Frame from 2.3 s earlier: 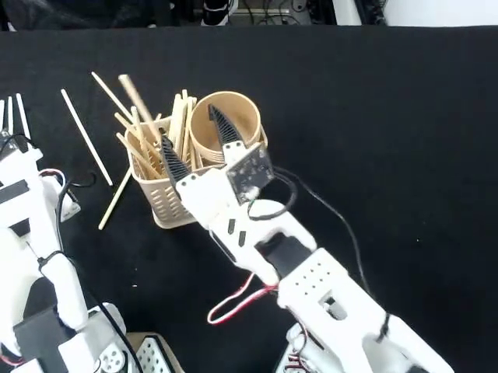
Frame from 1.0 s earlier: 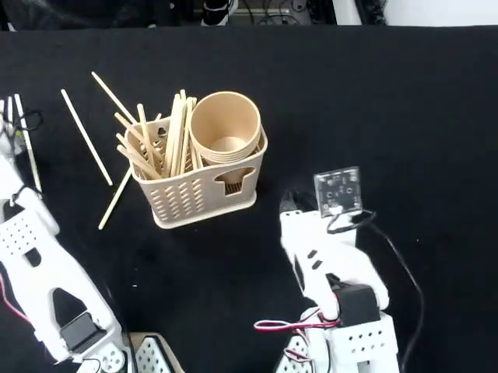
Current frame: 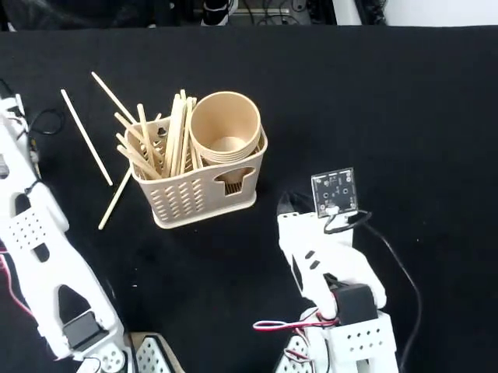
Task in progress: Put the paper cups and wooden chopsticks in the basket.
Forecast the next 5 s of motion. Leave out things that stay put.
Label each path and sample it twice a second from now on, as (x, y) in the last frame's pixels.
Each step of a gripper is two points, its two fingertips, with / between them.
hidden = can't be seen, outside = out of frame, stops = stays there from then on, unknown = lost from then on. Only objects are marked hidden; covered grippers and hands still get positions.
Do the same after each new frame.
wooden chopstick: (11, 148) (10, 148) (8, 149) (4, 151) (2, 152) hidden hidden (40, 64) (75, 72) (108, 107) (138, 148)
wooden chopstick: (6, 149) (6, 149) (4, 150) (1, 152) hidden hidden hidden (43, 73) (78, 83) (110, 116) (138, 154)
left gripper: (8, 155)/(19, 152) (8, 155)/(19, 152) (6, 156)/(16, 153) (1, 159)/(11, 156) (0, 161)/(8, 158) outside (0, 145)/(2, 141) (33, 98)/(43, 92) (95, 107)/(110, 102) (70, 117)/(92, 109) (23, 122)/(53, 109)

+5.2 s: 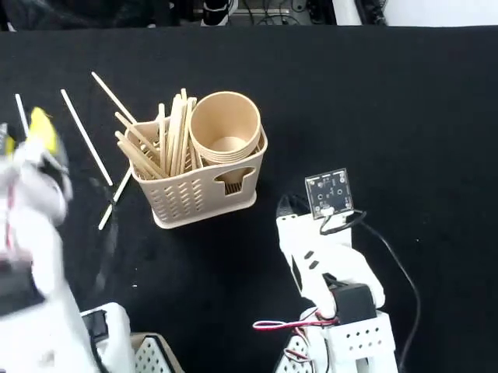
left gripper: (4, 124)/(37, 109) (16, 128)/(45, 120) (47, 134)/(80, 124) (47, 134)/(71, 128) (17, 130)/(34, 124) (16, 137)/(31, 132) (16, 144)/(28, 140) (17, 145)/(29, 141) (18, 145)/(29, 141) (20, 147)/(30, 143) (12, 136)/(22, 132)

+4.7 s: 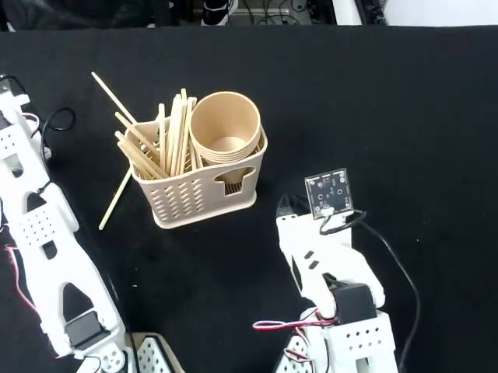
wooden chopstick: hidden hidden hidden hidden (65, 77) (97, 109) (130, 141) (150, 160) stops
wooden chopstick: hidden hidden hidden hidden (72, 70) (103, 103) (134, 137) (153, 158) stops
left gripper: (22, 148)/(31, 145) (6, 128)/(16, 124) (32, 117)/(44, 112) (57, 105)/(73, 100) (66, 99)/(86, 93) (51, 101)/(77, 96) (36, 103)/(68, 98) (44, 108)/(77, 99) (81, 122)/(110, 110) (92, 126)/(118, 114) (99, 125)/(125, 115)

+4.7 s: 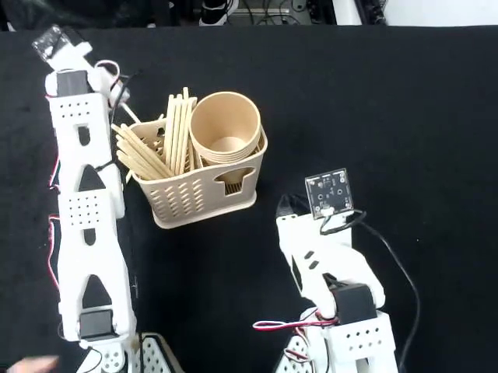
wooden chopstick: (149, 176) (150, 176) (156, 180) (157, 184) stops
wooden chopstick: (150, 167) (152, 168) (157, 171) stops
wooden chopstick: (149, 171) (151, 172) (156, 175) (157, 180) stops
wooden chopstick: (150, 160) (153, 162) (157, 166) stops
wooden chopstick: (153, 158) (155, 159) (160, 162) (160, 165) (160, 165) (160, 165) (160, 165) (160, 165) (160, 165) (160, 165) (158, 169)
wooden chopstick: (130, 112) (128, 124) (124, 144) (111, 152) (79, 146) hidden (6, 87) (40, 90) (95, 95) (145, 106) (153, 156)
wooden chopstick: (131, 172) (128, 171) (124, 163) (105, 164) (69, 158) hidden (53, 207) stops
left gripper: (86, 113)/(113, 101) (107, 134)/(134, 124) (121, 141)/(135, 142) (124, 134)/(135, 136) (81, 131)/(91, 133) (40, 110)/(49, 111) (12, 93)/(21, 91) (40, 101)/(48, 98) (98, 119)/(107, 117) (148, 133)/(159, 133) (117, 134)/(135, 132)

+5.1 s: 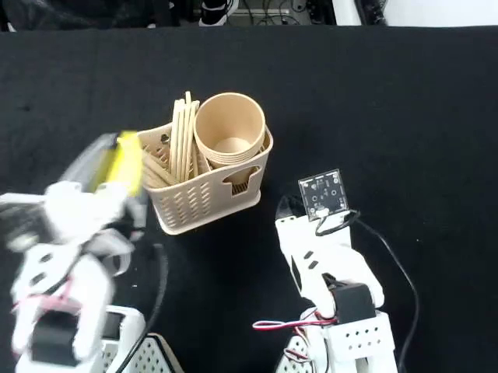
wooden chopstick: (53, 207) (53, 207) (53, 207) (45, 219) (45, 209) (56, 167) (65, 128) (143, 140) (160, 164) (156, 174) (156, 174)
left gripper: (111, 134)/(131, 132) (0, 167)/(2, 162) (0, 210)/(6, 194) (0, 210)/(7, 201) (6, 189)/(13, 183) (19, 136)/(29, 131) (11, 96)/(26, 89) (124, 118)/(135, 116) (114, 154)/(150, 150) (41, 191)/(59, 180) (51, 207)/(66, 199)
right gripper: (283, 197)/(289, 196) (283, 197)/(289, 196) (283, 197)/(289, 196) (283, 198)/(289, 197) (283, 198)/(289, 197) (283, 198)/(289, 197) (283, 198)/(289, 197) (283, 198)/(289, 197) (283, 199)/(289, 198) (283, 205)/(289, 204) (290, 221)/(296, 219)

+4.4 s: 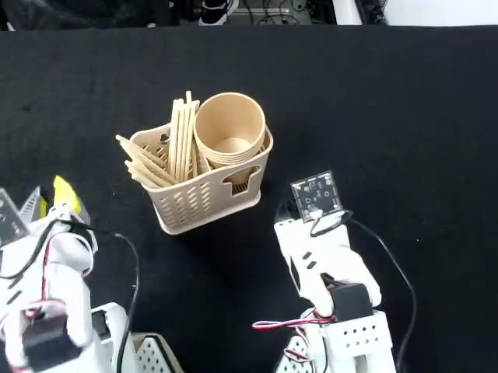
left gripper: (39, 187)/(58, 176) (49, 204)/(64, 195) (59, 220)/(71, 214) (68, 237)/(78, 233) stops
right gripper: (282, 202)/(288, 200) (289, 218)/(295, 216) (296, 233)/(302, 231) (303, 249)/(309, 246) stops

